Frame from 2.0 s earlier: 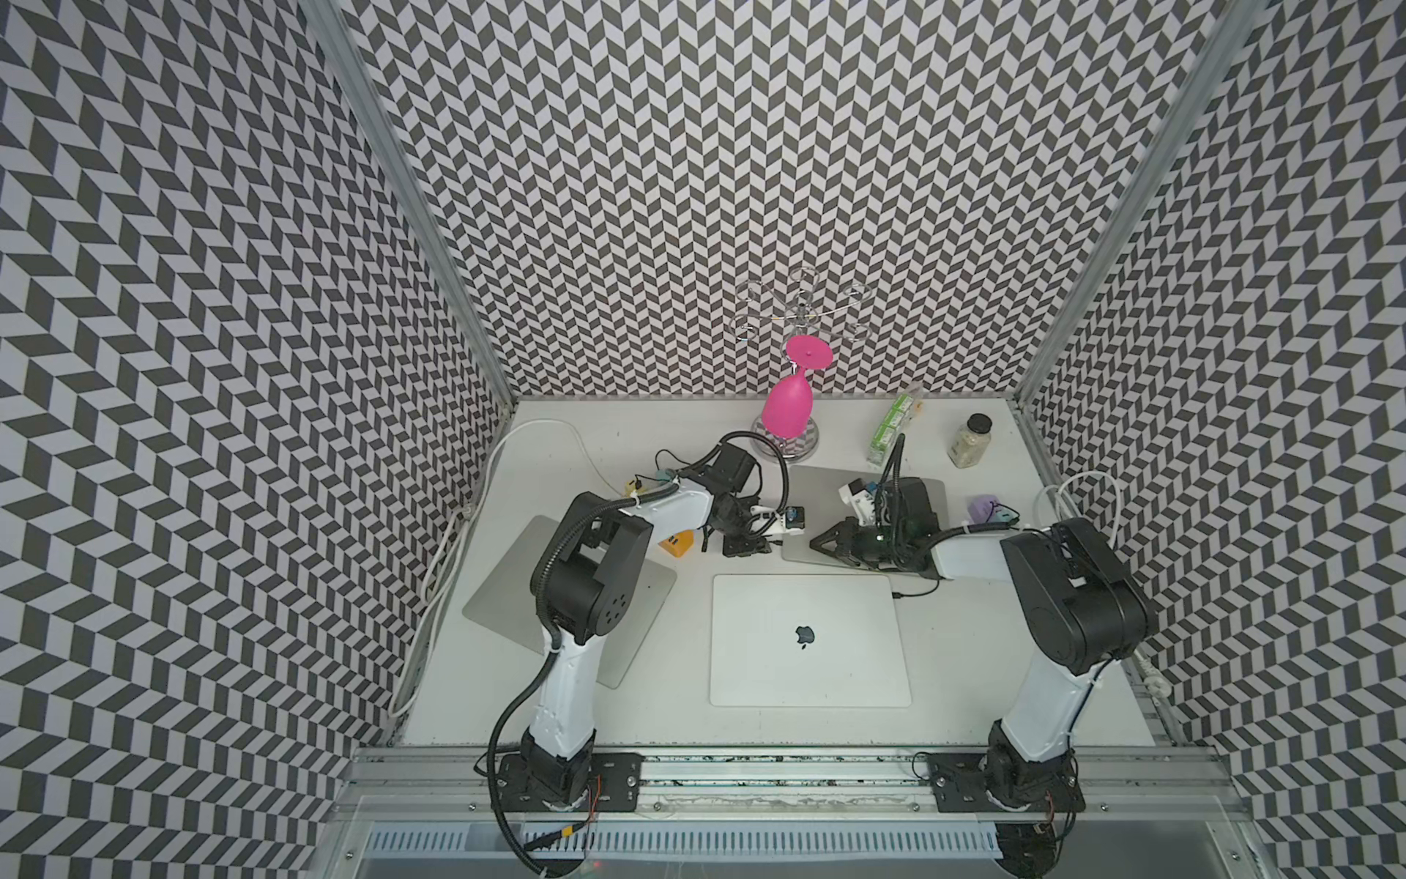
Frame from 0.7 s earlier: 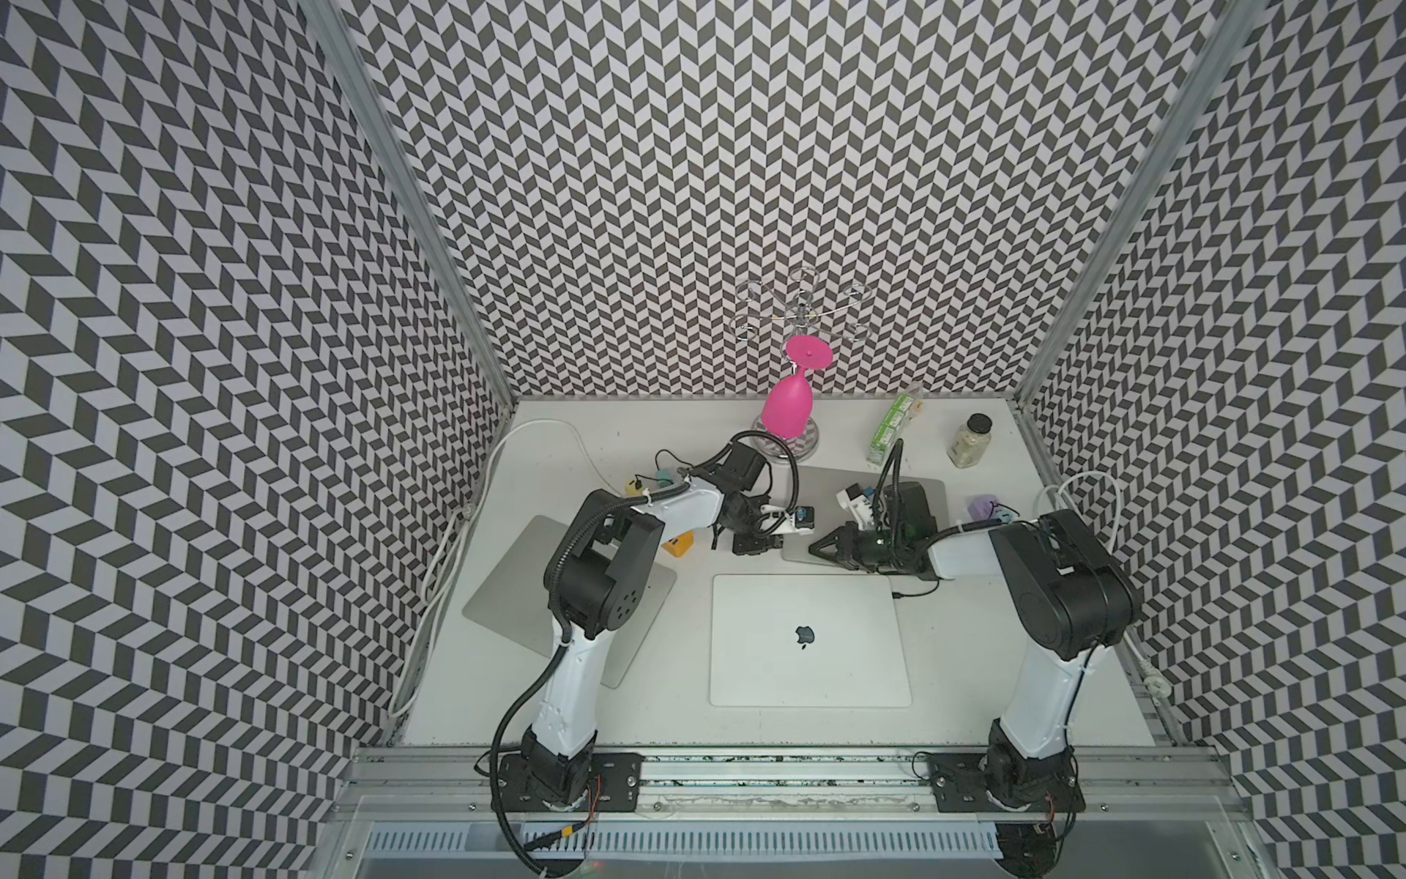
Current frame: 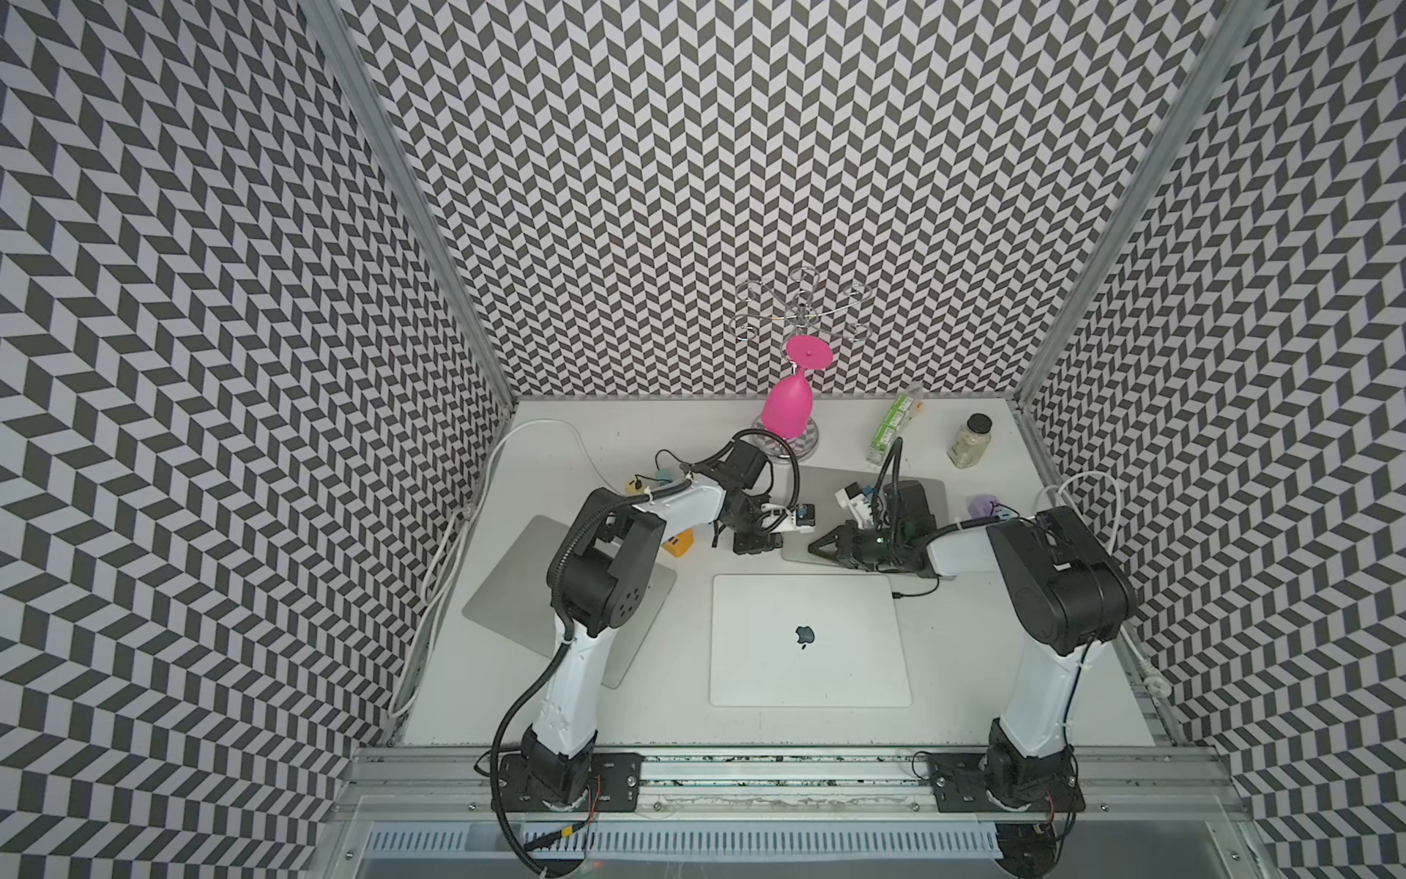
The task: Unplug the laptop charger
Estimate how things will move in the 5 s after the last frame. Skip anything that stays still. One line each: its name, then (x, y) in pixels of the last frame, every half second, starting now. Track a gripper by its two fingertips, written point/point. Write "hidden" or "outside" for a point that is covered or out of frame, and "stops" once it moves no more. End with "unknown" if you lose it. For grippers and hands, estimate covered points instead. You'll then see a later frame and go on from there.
left gripper: (780, 534)/(778, 547) (780, 536)/(778, 549) (778, 541)/(778, 549) (776, 542)/(776, 549) (773, 539)/(773, 546) (760, 533)/(758, 543) (755, 511)/(752, 526) (741, 471)/(737, 483) (653, 443)/(651, 459) (587, 458)/(587, 471) (588, 487)/(588, 496)
right gripper: (806, 549)/(808, 543) (806, 547)/(808, 541) (804, 547)/(806, 541) (804, 546)/(806, 540) (804, 545)/(806, 538) (805, 545)/(807, 538) (803, 540)/(806, 533) (796, 528)/(798, 520) (742, 530)/(745, 519) (672, 533)/(679, 520) (635, 524)/(647, 509)

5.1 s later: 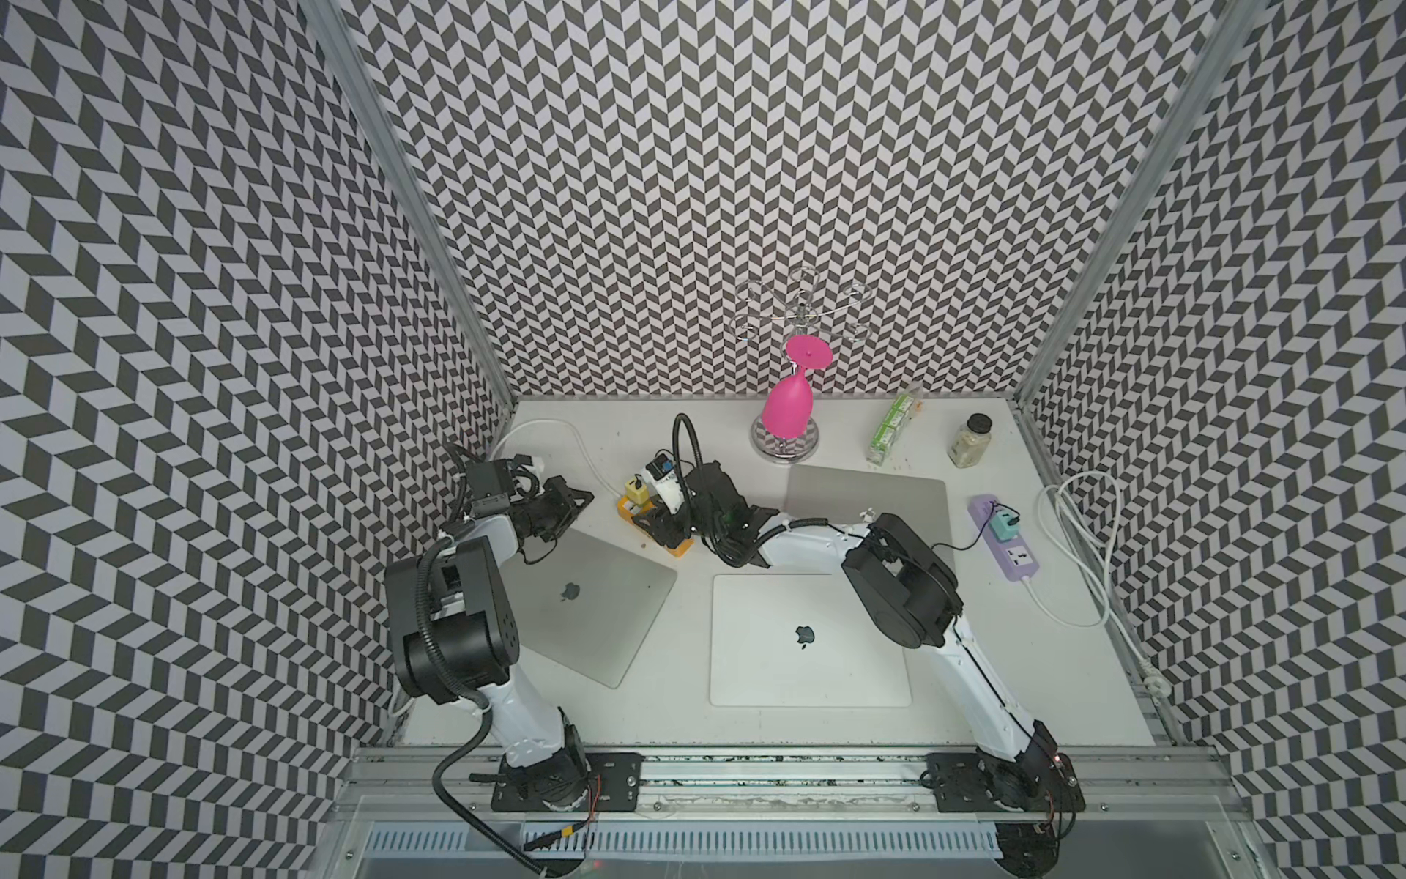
yellow charger plug: (637, 492) (637, 492) (637, 492) (639, 490) (639, 490) (639, 490) (639, 490) (640, 490) (643, 492) (642, 481) (651, 456)
left gripper: (591, 492)/(591, 501) (604, 503)/(602, 510) (615, 501)/(613, 508) (624, 505)/(622, 512) stops
right gripper: (630, 521)/(644, 505) (630, 508)/(646, 492) (630, 505)/(646, 490) (633, 501)/(648, 488) (633, 501)/(648, 488) (633, 501)/(648, 488) (635, 499)/(646, 488) (635, 499)/(647, 488) (637, 501)/(650, 490) (637, 491)/(649, 479) (644, 466)/(657, 453)

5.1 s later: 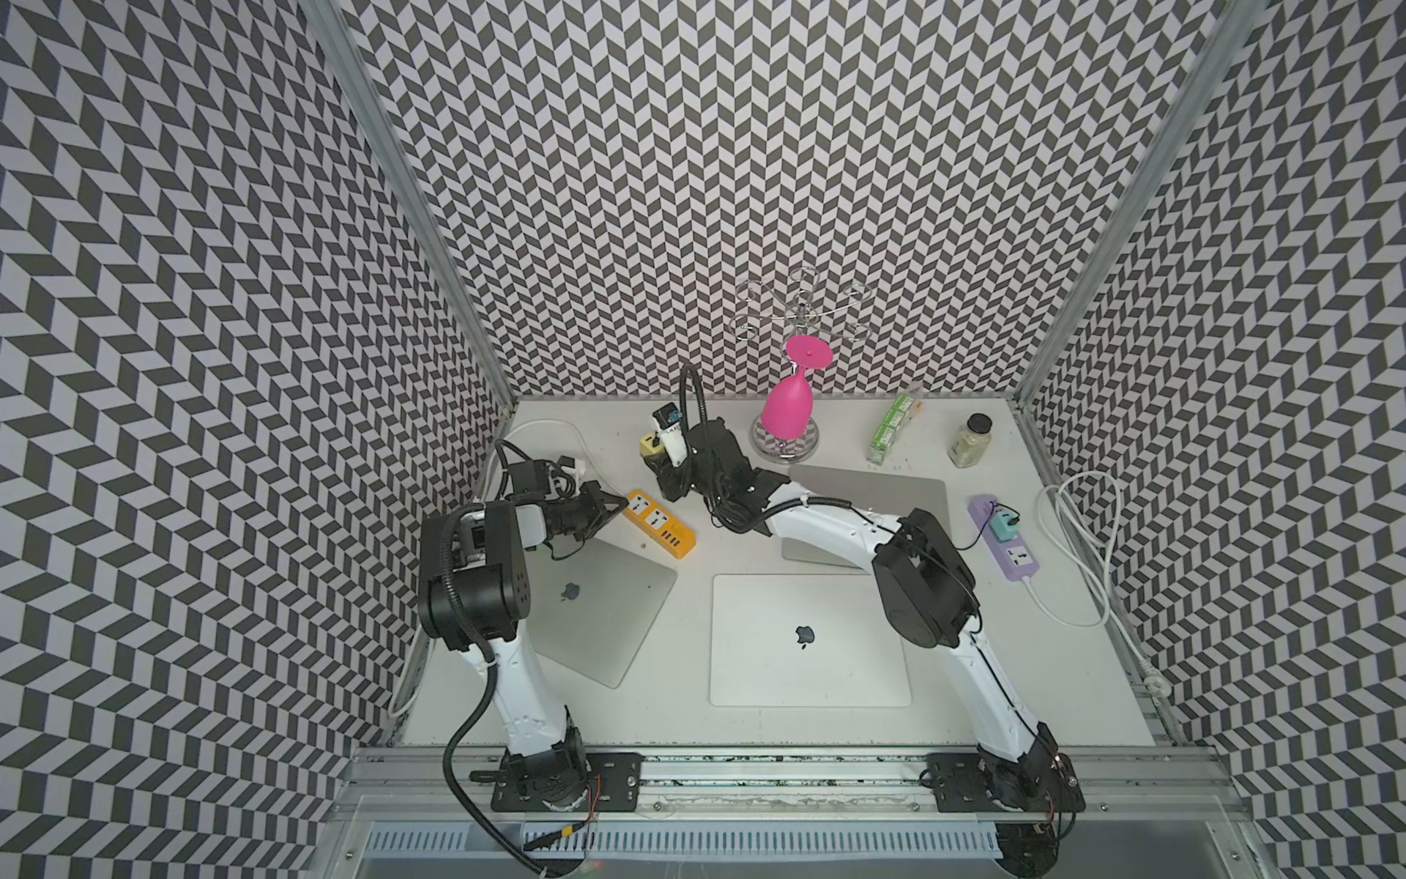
yellow charger plug: (653, 450) (690, 475) (716, 508) (725, 542) stops
right gripper: (646, 461)/(659, 448) (684, 487)/(695, 472) (712, 521)/(721, 505) (722, 553)/(729, 533) (721, 549)/(729, 530) (730, 541)/(735, 522) (696, 509)/(705, 491) (669, 491)/(676, 473) (656, 482)/(668, 466) (660, 490)/(670, 469) (669, 489)/(676, 472)

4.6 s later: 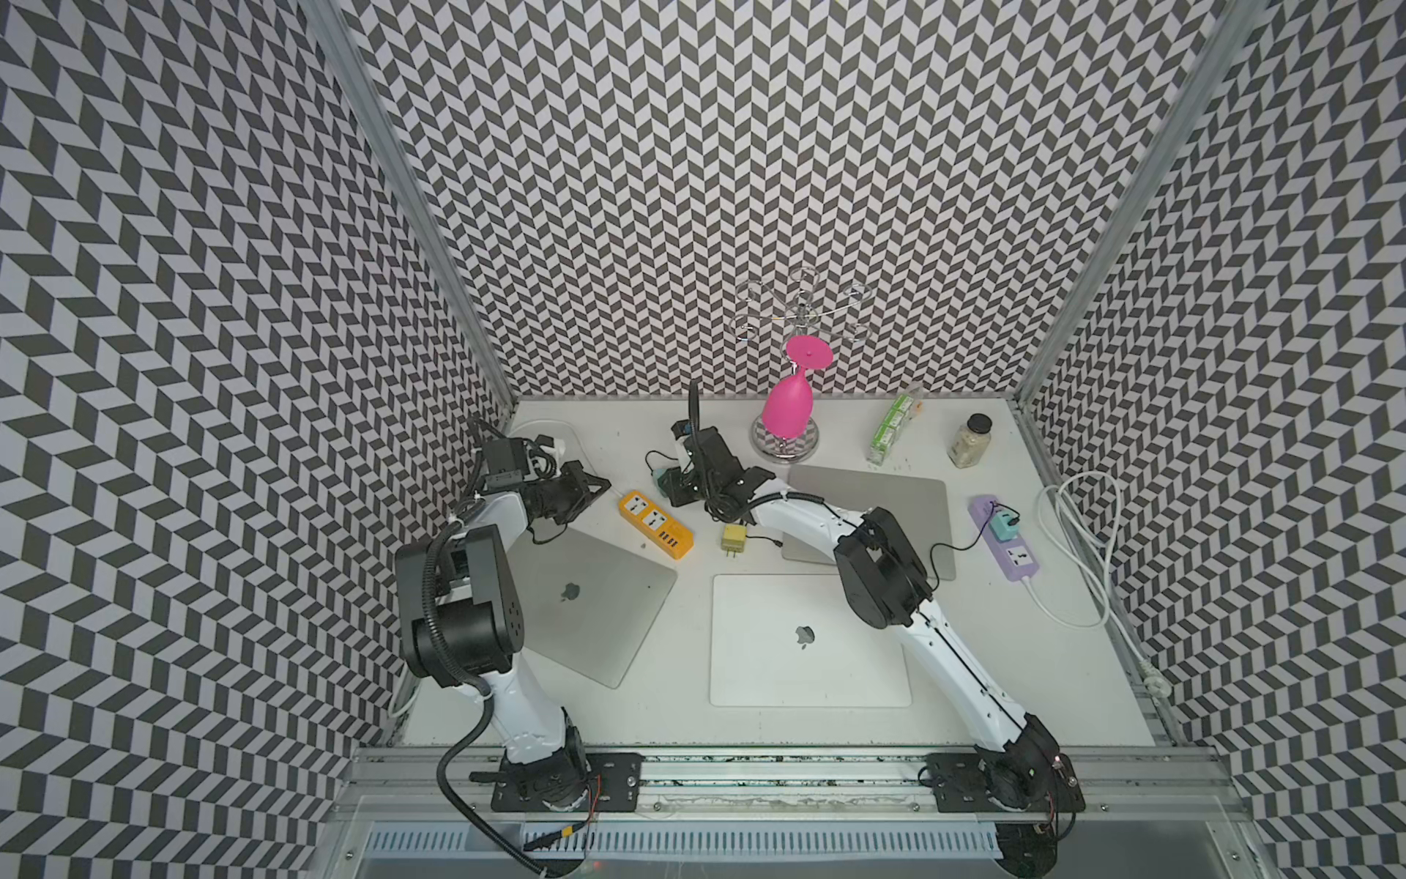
left gripper: (611, 479)/(609, 486) (613, 479)/(610, 486) (628, 479)/(626, 486) (635, 476)/(633, 483) (637, 475)/(635, 481) (637, 475)/(635, 481) (637, 475)/(635, 481) (637, 477)/(635, 483) (686, 509)/(684, 516) (737, 545)/(735, 553) (793, 590)/(791, 599)
right gripper: (661, 492)/(670, 470) (671, 488)/(678, 472) (681, 486)/(688, 470) (677, 482)/(684, 465) (668, 468)/(677, 453) (668, 483)/(677, 468) (668, 490)/(677, 475) (674, 475)/(683, 459) (771, 513)/(777, 492) (858, 550)/(859, 524) (906, 582)/(895, 547)

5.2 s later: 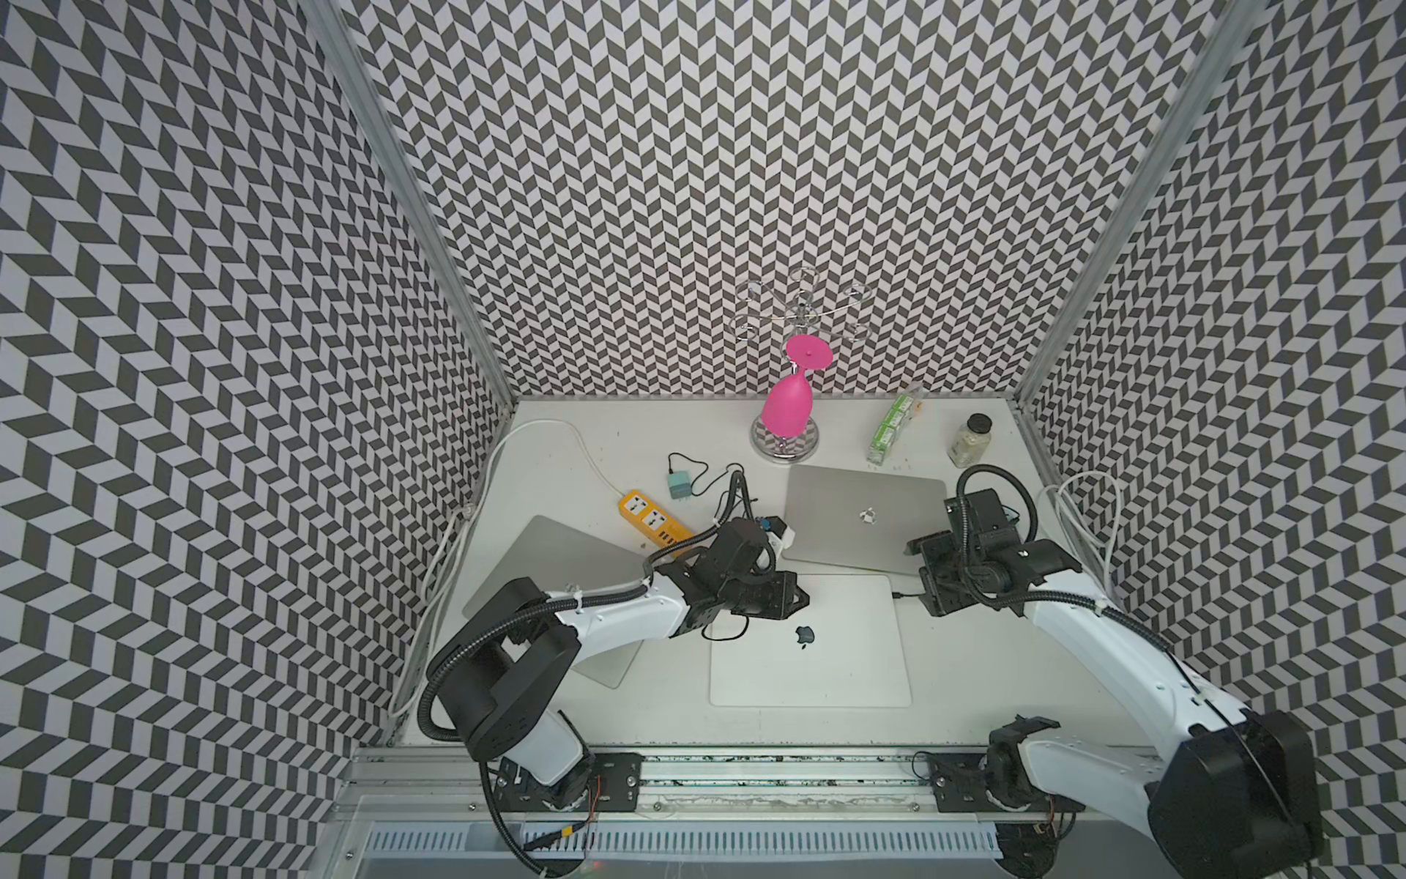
left gripper: (808, 596)/(806, 604) (843, 604)/(840, 613) (858, 607)/(855, 616) (873, 611)/(869, 619) (883, 609)/(879, 618) stops
right gripper: (918, 589)/(907, 547) (919, 597)/(909, 556) (911, 599)/(905, 563) (903, 602)/(901, 571) (898, 602)/(896, 576) (895, 600)/(894, 583) stops

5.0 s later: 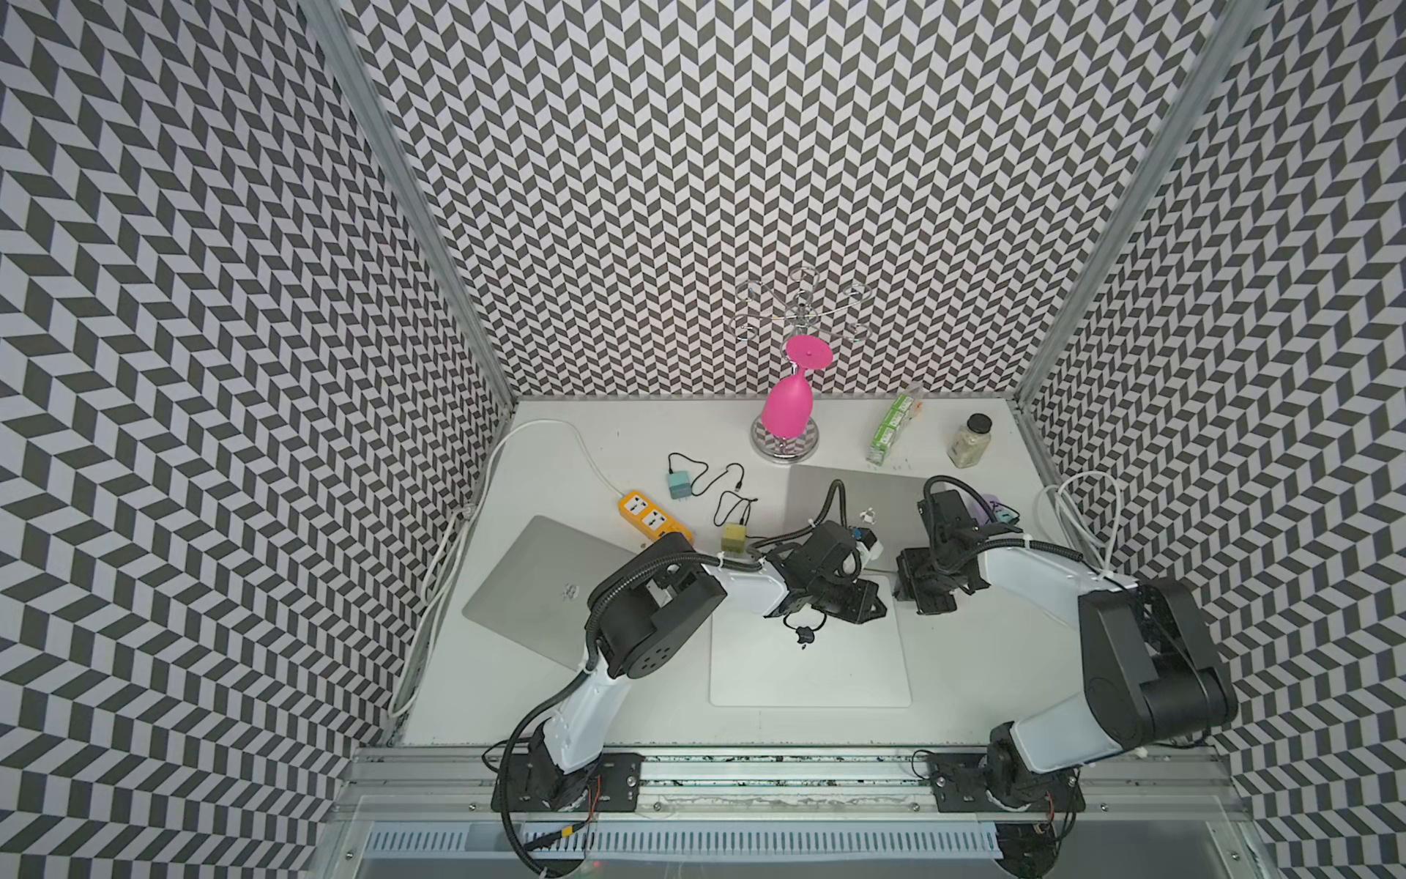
left gripper: (885, 609)/(881, 617) (885, 609)/(881, 617) (885, 609)/(881, 617) (883, 609)/(879, 617) (881, 611)/(877, 620) (901, 593)/(896, 602) (918, 543)/(914, 552) (945, 530)/(940, 538) (953, 532)/(949, 541) stops
right gripper: (896, 598)/(896, 589) (901, 600)/(901, 591) (914, 616)/(906, 575) (936, 556)/(923, 525) (960, 527)/(962, 497) (989, 534)/(989, 503) (1000, 549)/(995, 523) (1004, 545)/(995, 521) stops

